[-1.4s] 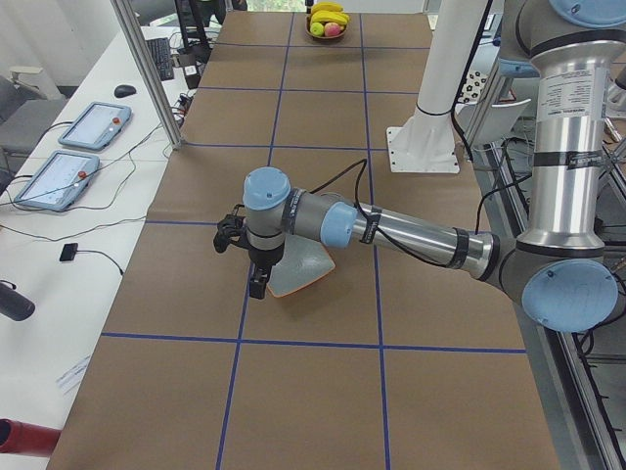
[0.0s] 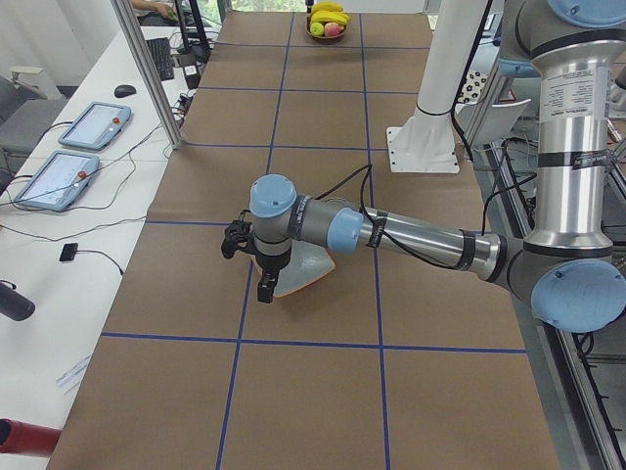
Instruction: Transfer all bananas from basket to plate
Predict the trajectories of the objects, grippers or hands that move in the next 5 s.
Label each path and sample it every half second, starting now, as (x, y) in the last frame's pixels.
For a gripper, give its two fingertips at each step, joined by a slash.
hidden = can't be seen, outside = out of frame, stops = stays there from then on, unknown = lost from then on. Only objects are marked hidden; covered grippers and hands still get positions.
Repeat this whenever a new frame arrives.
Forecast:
long yellow banana: (327, 8) (327, 8) (327, 8) (327, 8) (327, 8) (327, 8) (327, 8) (327, 8) (322, 7) (306, 25) (288, 57)
robot's left gripper: (268, 300)/(278, 269) (270, 301)/(280, 270) (272, 302)/(281, 271) (271, 299)/(280, 268) (271, 297)/(280, 266) (271, 296)/(280, 265) (270, 293)/(280, 262) (270, 290)/(279, 260) (268, 286)/(277, 255) (265, 246)/(272, 217) (266, 207)/(274, 180)
robot's right gripper: (310, 15)/(308, 8) (316, 15)/(315, 7) (326, 15)/(325, 5) (330, 18)/(330, 7) (330, 20)/(331, 9) (329, 23)/(330, 12) (330, 23)/(330, 15) (327, 21)/(327, 16) (322, 13)/(322, 8) (302, 20)/(302, 16) (287, 63)/(288, 59)

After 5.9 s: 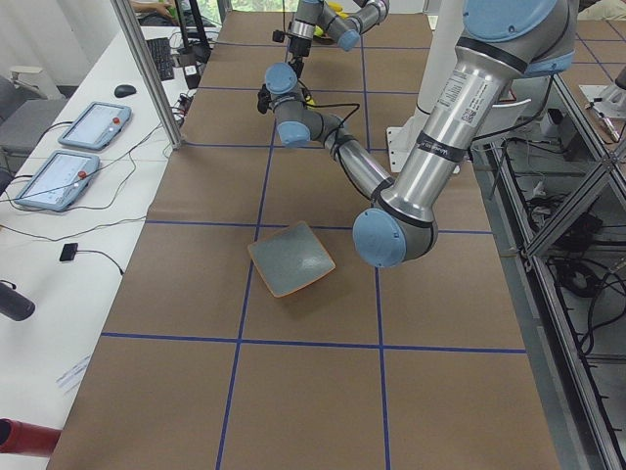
long yellow banana: (295, 98) (300, 101) (304, 105) (307, 105) (307, 105) (307, 106) (304, 117) (294, 175) (284, 233) (281, 259) (282, 258)
robot's left gripper: (298, 135)/(304, 110) (307, 121)/(316, 97) (310, 117)/(321, 95) (310, 115)/(321, 93) (312, 112)/(320, 96) (315, 109)/(320, 100) (312, 118)/(316, 108) (302, 180)/(305, 169) (295, 253)/(299, 242) (286, 263)/(290, 252) (284, 264)/(289, 254)
robot's right gripper: (289, 91)/(292, 91) (295, 98)/(298, 99) (301, 99)/(304, 100) (304, 98)/(307, 100) (306, 97)/(309, 99) (305, 95)/(310, 97) (301, 78)/(307, 83) (291, 69)/(300, 72) (286, 66)/(295, 69) stops

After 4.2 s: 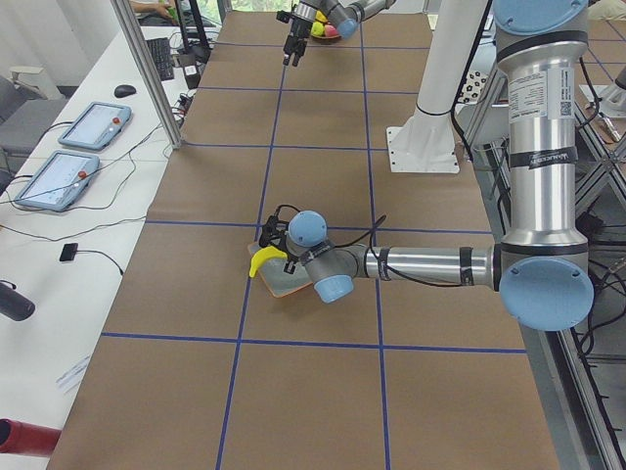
robot's left gripper: (291, 262)/(295, 251) (284, 263)/(289, 253) (285, 265)/(289, 254) (285, 267)/(293, 250) (284, 267)/(293, 245) (284, 266)/(295, 244) (282, 267)/(293, 244) (281, 268)/(291, 244) stops
robot's right gripper: (286, 66)/(294, 67) (285, 65)/(293, 66) (285, 64)/(293, 64) (284, 63)/(292, 64) (282, 59)/(291, 59) (291, 47)/(297, 44) (305, 28)/(307, 21) (316, 11)/(315, 3) (323, 12)/(321, 4) stops

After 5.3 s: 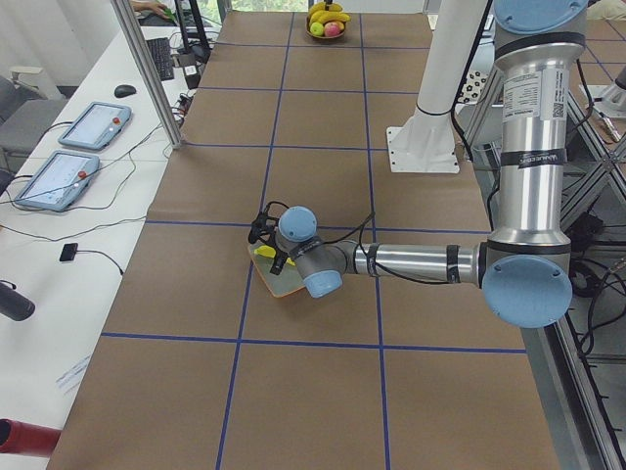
curved yellow banana: (324, 11) (320, 4) (307, 11) (287, 26) (278, 42) (281, 58) (284, 74) (287, 78) (290, 78) (291, 80) (289, 88)
robot's left gripper: (276, 266)/(288, 240) (274, 260)/(283, 234) (266, 241)/(276, 215) (267, 189)/(275, 164) (285, 143)/(293, 119) (294, 105)/(299, 81) (304, 92)/(310, 67) (306, 89)/(311, 65) (307, 86)/(312, 63) (307, 84)/(312, 63) (309, 78)/(311, 67)
robot's right gripper: (328, 12)/(326, 7) (325, 6)/(323, 3) (315, 1)/outside (290, 19)/(290, 17) (274, 48)/(276, 47) (277, 67)/(280, 66) (283, 77)/(286, 76) (288, 76)/(290, 76) (291, 74)/(293, 75) stops

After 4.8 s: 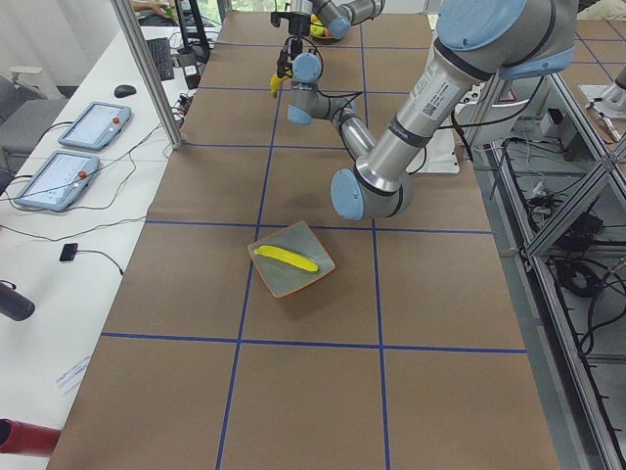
curved yellow banana: (292, 80) (285, 98) (277, 116) (274, 141) (283, 184) (289, 215) (289, 223) (289, 231) (290, 241) (291, 251) (292, 254)
robot's left gripper: (308, 79)/(311, 67) (308, 79)/(311, 68) (303, 98)/(304, 87) (287, 148)/(290, 137) (298, 198)/(305, 188) (313, 232)/(320, 222) (316, 242)/(322, 232) (309, 244)/(316, 234) (306, 244)/(313, 235) (301, 248)/(312, 235) (295, 252)/(312, 231)
robot's right gripper: (294, 74)/(295, 75) (294, 70)/(296, 73) (293, 60)/(295, 64) (289, 54)/(293, 56) (288, 53)/(290, 53) (287, 55)/(289, 53) (287, 54)/(289, 53) (287, 55)/(289, 53) (287, 54)/(289, 52) (286, 52)/(288, 50) (287, 48)/(290, 47)

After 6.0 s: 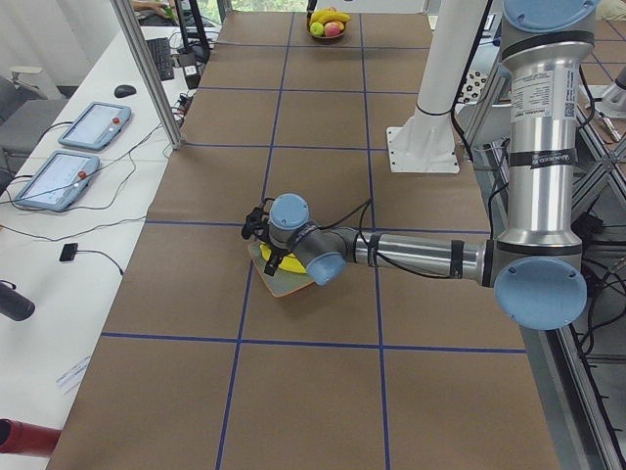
yellow banana: (331, 17) (331, 17) (331, 17) (331, 17) (331, 17) (331, 17) (331, 17) (329, 16) (322, 11) (314, 6) (310, 3)
robot's left gripper: (273, 269)/(286, 243) (276, 271)/(288, 245) (277, 271)/(289, 245) (277, 269)/(288, 242) (275, 271)/(287, 244) (275, 272)/(286, 245) (274, 273)/(285, 246) (273, 272)/(284, 245) (272, 269)/(283, 243) (262, 257)/(273, 230) (248, 215)/(254, 189)
robot's right gripper: (309, 21)/(308, 15) (325, 14)/(323, 8) (339, 15)/(337, 7) (345, 18)/(343, 10) (345, 18)/(342, 11) (342, 20)/(340, 13) (342, 22)/(339, 16) (340, 22)/(338, 18) (334, 15)/(332, 13) (327, 7)/(325, 5) (307, 11)/(306, 11)

